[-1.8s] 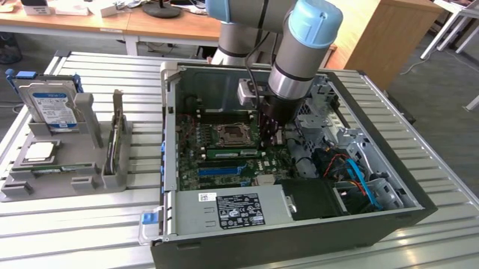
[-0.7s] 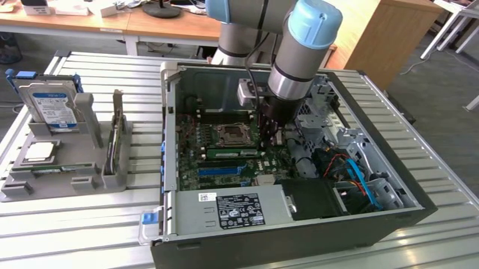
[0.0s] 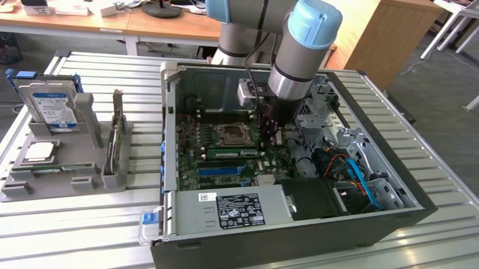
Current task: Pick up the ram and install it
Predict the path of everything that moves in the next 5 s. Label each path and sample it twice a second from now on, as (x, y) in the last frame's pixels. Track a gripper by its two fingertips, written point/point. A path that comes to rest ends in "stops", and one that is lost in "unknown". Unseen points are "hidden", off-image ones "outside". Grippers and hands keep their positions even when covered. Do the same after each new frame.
black robot gripper: (263, 151)/(263, 149) (263, 150)/(263, 148) (264, 148)/(263, 146) (265, 146)/(264, 144) (265, 146)/(265, 143) (264, 145)/(264, 143) (262, 145)/(261, 143) (258, 146)/(258, 143) (255, 146)/(254, 143) (251, 146)/(250, 144) (246, 146)/(246, 144)

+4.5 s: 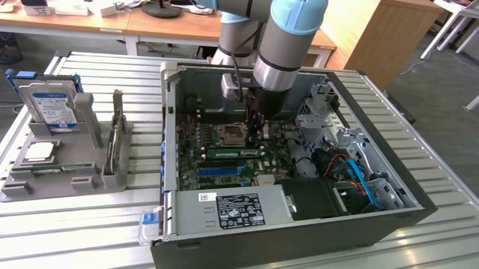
black robot gripper: (251, 146)/(250, 144) (246, 146)/(246, 144) (242, 146)/(242, 144) (238, 146)/(238, 144) (234, 146)/(234, 144) (230, 146)/(230, 144) (228, 146)/(228, 144) stops

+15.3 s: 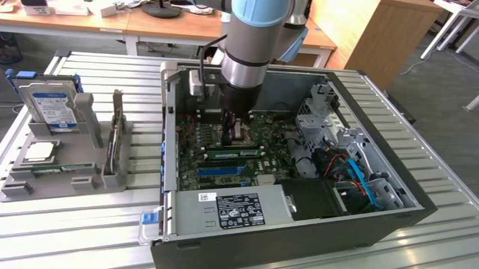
black robot gripper: (226, 145)/(226, 143) (227, 142)/(227, 140) (227, 141)/(227, 139) (229, 141)/(229, 139) (233, 141)/(233, 139) (236, 141)/(236, 139) (240, 141)/(240, 139) (243, 141)/(243, 139) stops

